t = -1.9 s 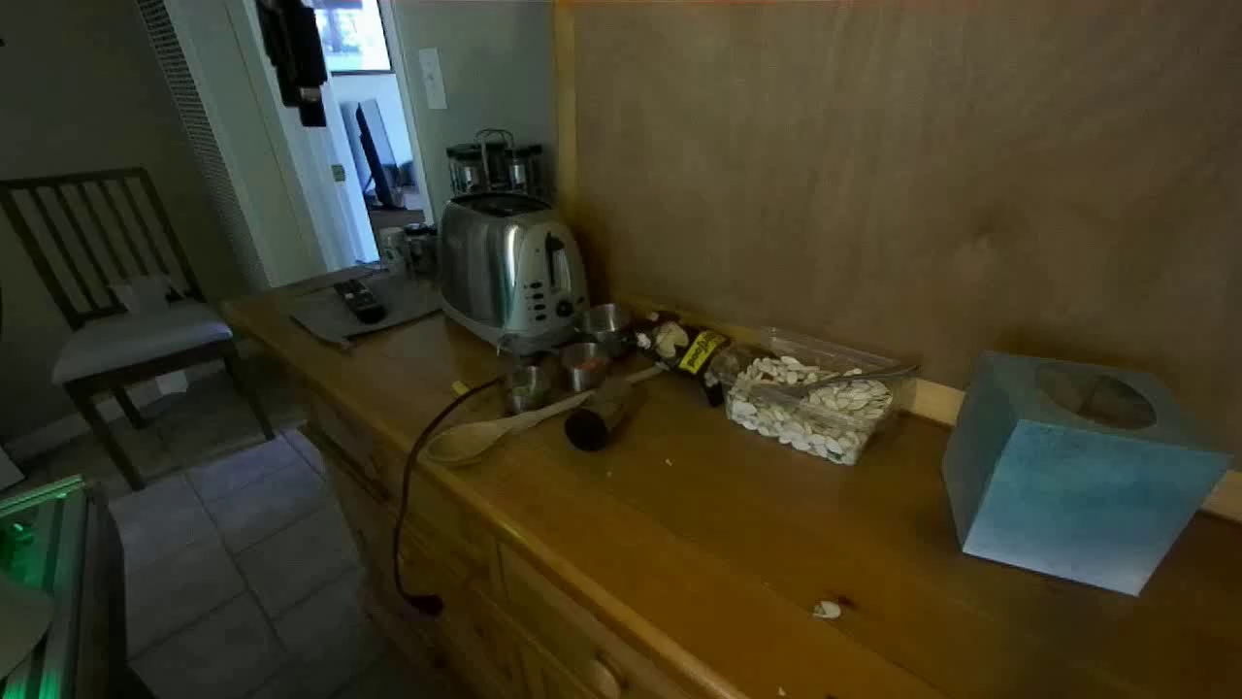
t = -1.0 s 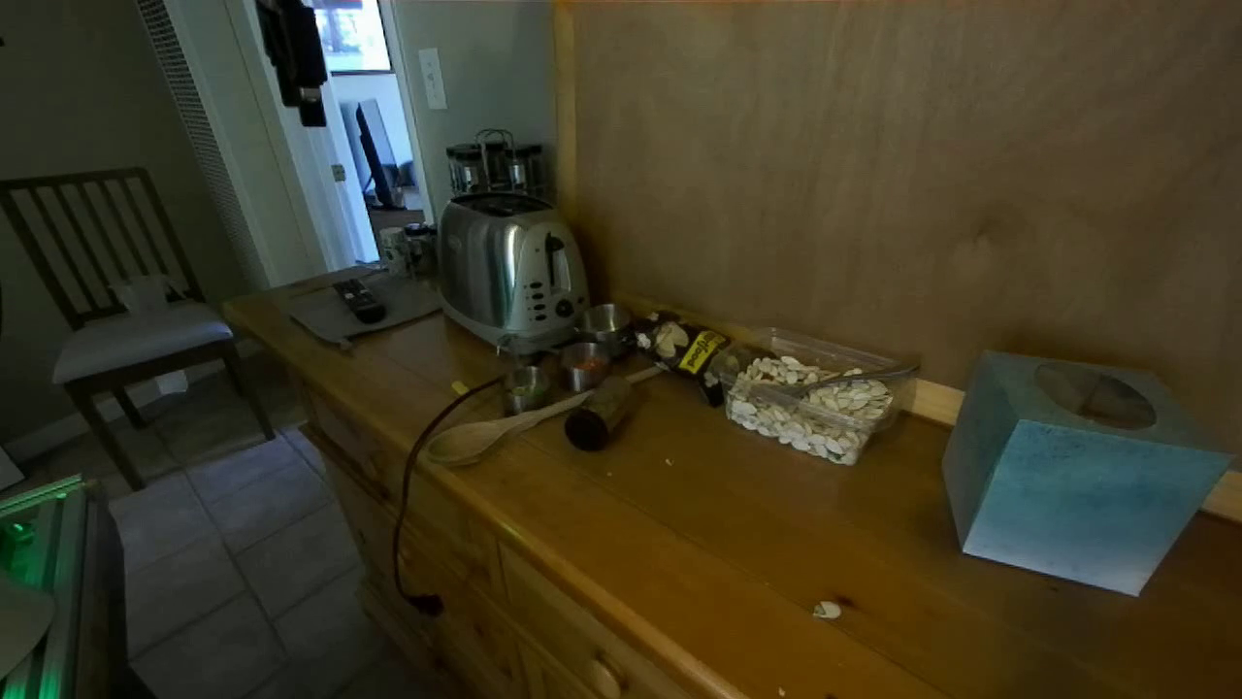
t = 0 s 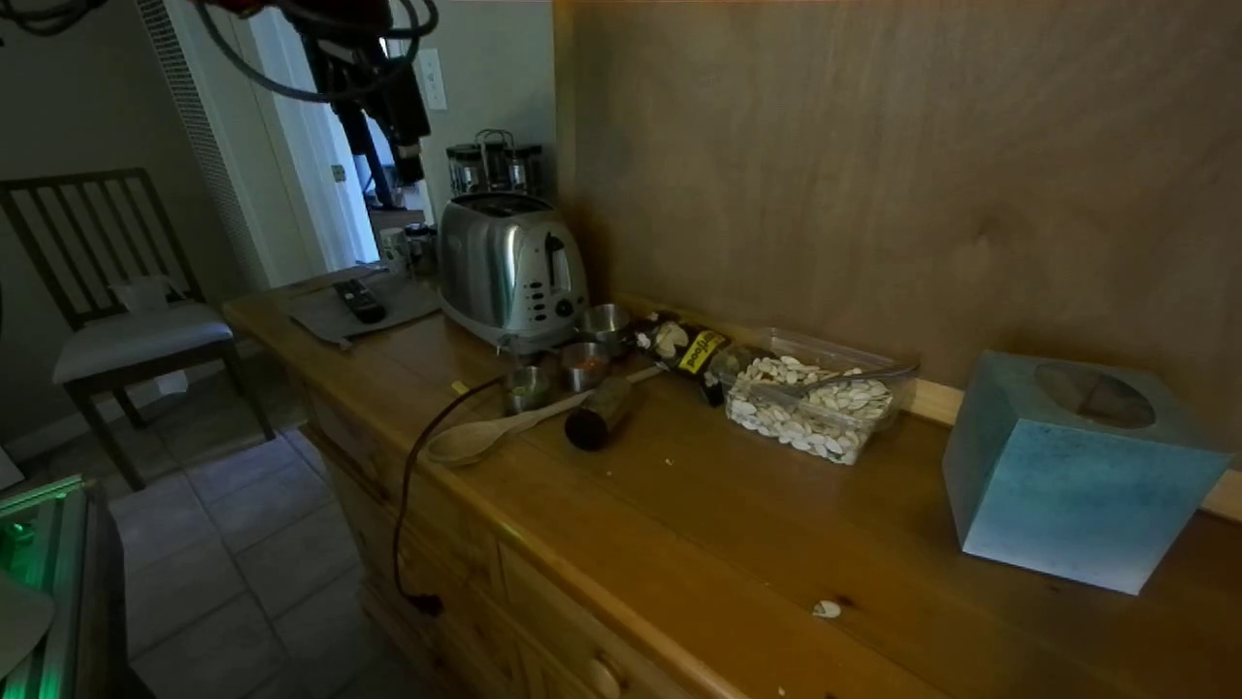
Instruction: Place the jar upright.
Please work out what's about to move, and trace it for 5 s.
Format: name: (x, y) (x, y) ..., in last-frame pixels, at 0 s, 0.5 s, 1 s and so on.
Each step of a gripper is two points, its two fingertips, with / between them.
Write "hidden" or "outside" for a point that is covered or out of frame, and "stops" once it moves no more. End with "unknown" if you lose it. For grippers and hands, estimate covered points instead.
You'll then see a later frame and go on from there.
gripper: (412, 182)/(368, 157) (469, 259)/(421, 226) (476, 272)/(428, 238) (484, 272)/(434, 240) (548, 286)/(491, 260) (570, 326)/(510, 296) (600, 351)/(536, 324) (600, 361)/(537, 334) (600, 368)/(537, 342) (610, 381)/(543, 360) (609, 399)/(539, 384)

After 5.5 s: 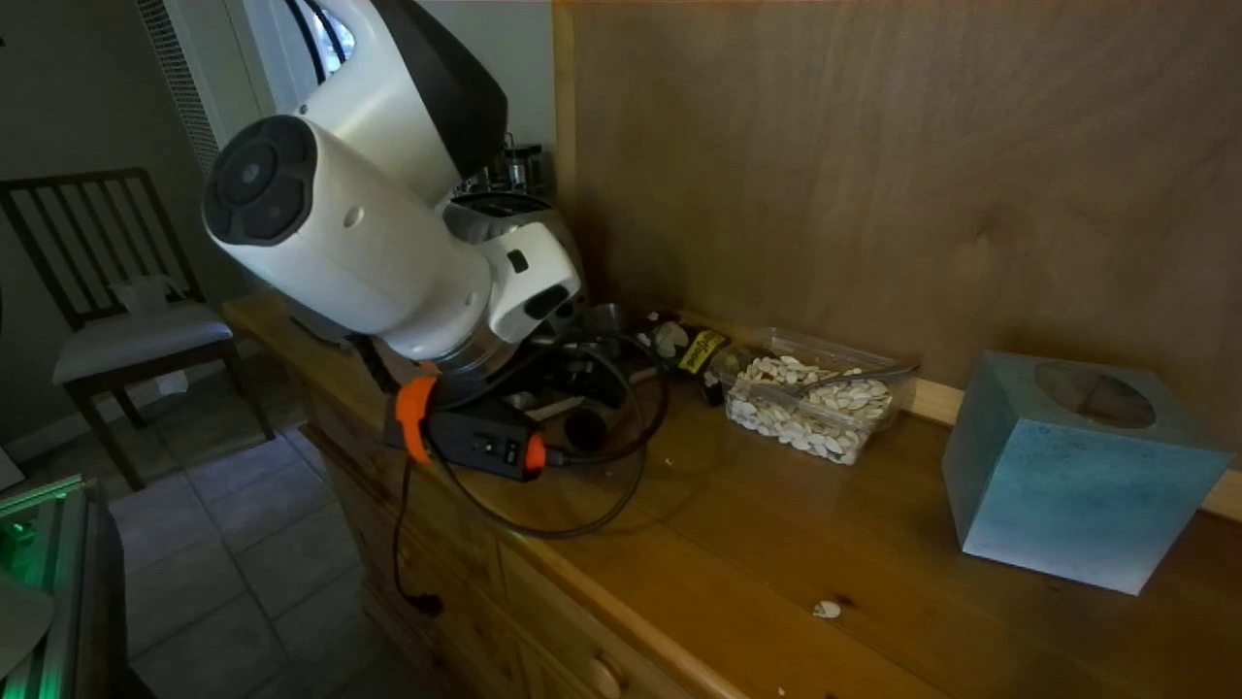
glass spice jar with black lid: (602, 414) (602, 413) (600, 412) (608, 436) (616, 460) (623, 480) (623, 480) (640, 481) (655, 414) (662, 350) (643, 345)
gripper: (613, 405)/(543, 394) (622, 426)/(557, 413) (609, 432)/(573, 424) (619, 439)/(582, 431) (626, 474)/(586, 474) (648, 497)/(602, 502) (649, 496)/(602, 502) (664, 501)/(613, 513) (699, 426)/(642, 460) (689, 310)/(642, 353) (671, 324)/(626, 365)

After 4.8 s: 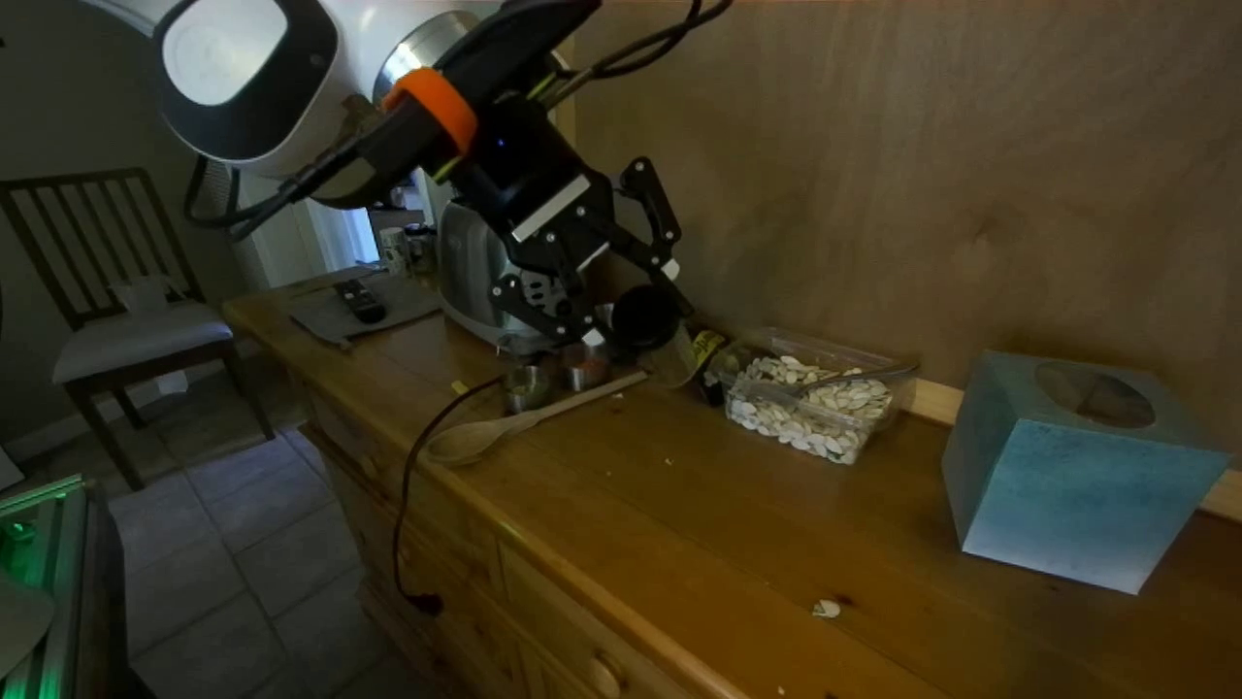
glass spice jar with black lid: (658, 336) (621, 360) (617, 375) (614, 391) (611, 406) stops
gripper: (686, 314)/(638, 357) (642, 337)/(602, 372) (635, 348)/(600, 378) (631, 368)/(600, 396) (629, 377)/(601, 404) (626, 388)/(597, 415) (633, 364)/(582, 414) (641, 344)/(589, 395) (622, 323)/(565, 367) (591, 315)/(519, 357) (551, 262)/(447, 292)

